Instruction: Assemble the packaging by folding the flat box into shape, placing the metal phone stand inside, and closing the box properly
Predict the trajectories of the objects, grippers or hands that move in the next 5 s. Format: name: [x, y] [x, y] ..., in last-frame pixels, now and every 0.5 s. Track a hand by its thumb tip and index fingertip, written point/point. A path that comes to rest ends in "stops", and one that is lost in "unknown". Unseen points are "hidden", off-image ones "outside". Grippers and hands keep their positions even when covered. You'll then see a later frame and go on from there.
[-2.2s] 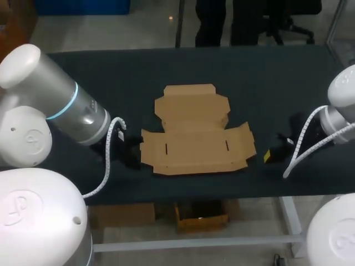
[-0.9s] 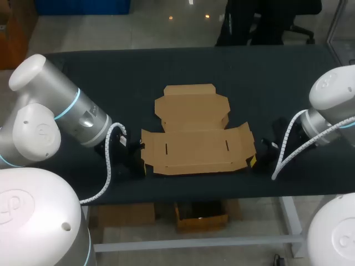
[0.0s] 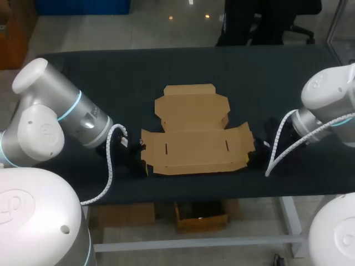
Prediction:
black and red hockey stick: [226, 22] [226, 22] [227, 22] [230, 23] [232, 24] [234, 24] [235, 25] [237, 25] stops
robot's left gripper: [144, 171] [146, 172] [149, 173] [150, 173] [152, 171] [151, 169] [155, 166] [158, 166] [162, 165] [165, 166] [168, 167]
robot's right gripper: [249, 164] [247, 163] [248, 164] [247, 164] [246, 164] [245, 163] [243, 161] [243, 162] [240, 160] [237, 160] [235, 160]

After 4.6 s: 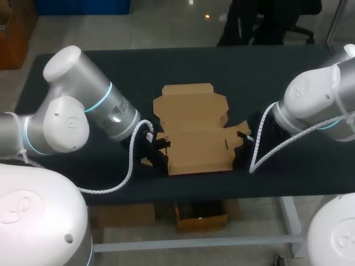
flat brown cardboard box: [196, 132] [195, 134] [196, 133] [196, 131] [196, 132] [196, 133] [195, 133] [181, 122] [165, 114] [156, 113] [154, 112]
black and red hockey stick: [239, 25] [237, 26] [237, 27] [238, 27] [251, 25] [278, 29] [262, 54] [216, 52] [198, 36] [199, 25] [198, 22]
hand on the left: outside outside outside outside outside outside [250, 29]/[239, 33] [231, 17]/[220, 19] outside outside outside
hand on the right: outside outside outside outside outside outside outside [316, 8]/[321, 9] [321, 10]/[327, 11] [331, 13]/[336, 14] [311, 13]/[315, 16]
robot's left gripper: [165, 166] [168, 167] [172, 168] [174, 170] [173, 170] [166, 161] [153, 147] [143, 136] [136, 132] [131, 134] [128, 141]
robot's right gripper: [237, 160] [235, 161] [234, 164] [230, 167] [231, 166] [240, 161] [253, 151] [265, 146] [270, 147] [275, 144] [280, 136]

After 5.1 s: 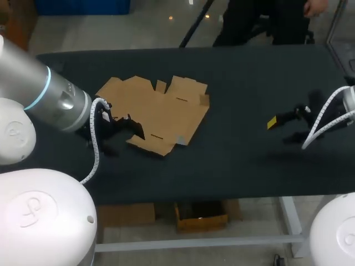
black and red hockey stick: [197, 22] [168, 23] [119, 24] [70, 24] [29, 33] hidden hidden hidden hidden hidden hidden
hand on the right: [305, 13]/[310, 16] [236, 4]/[240, 6] [172, 9]/[177, 12] [92, 12]/[98, 16] [77, 13]/[82, 16] outside outside outside outside outside outside
robot's left gripper: [128, 143] [127, 146] [128, 145] [128, 147] [130, 149] [133, 149] [134, 148] [133, 146] [130, 146] [132, 145] [135, 144]
robot's right gripper: [280, 134] [278, 130] [277, 128] [275, 117] [272, 113] [275, 115] stops

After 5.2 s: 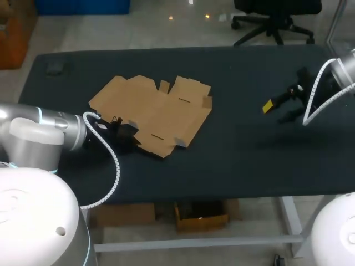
flat brown cardboard box: [156, 113] [164, 114] [175, 116] [180, 118] [179, 119] [179, 119] [179, 119] [180, 119] [181, 121] [186, 126] [190, 130]

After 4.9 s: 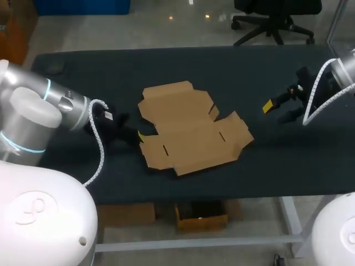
robot's left gripper: [139, 139] [136, 134] [135, 140] [139, 144] [141, 143] [140, 140] [139, 135] [142, 136] [143, 137] [140, 134] [133, 128]

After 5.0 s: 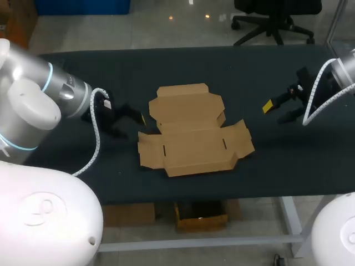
robot's left gripper: [133, 128] [128, 122] [125, 111] [122, 99] [123, 99] [123, 99] [123, 99] [124, 98] [124, 96] [122, 95] [121, 95]
robot's right gripper: [276, 115] [276, 115] [276, 115] [276, 115] [273, 112] [259, 103] [249, 99] [249, 100] [238, 97] [233, 98] [229, 101]

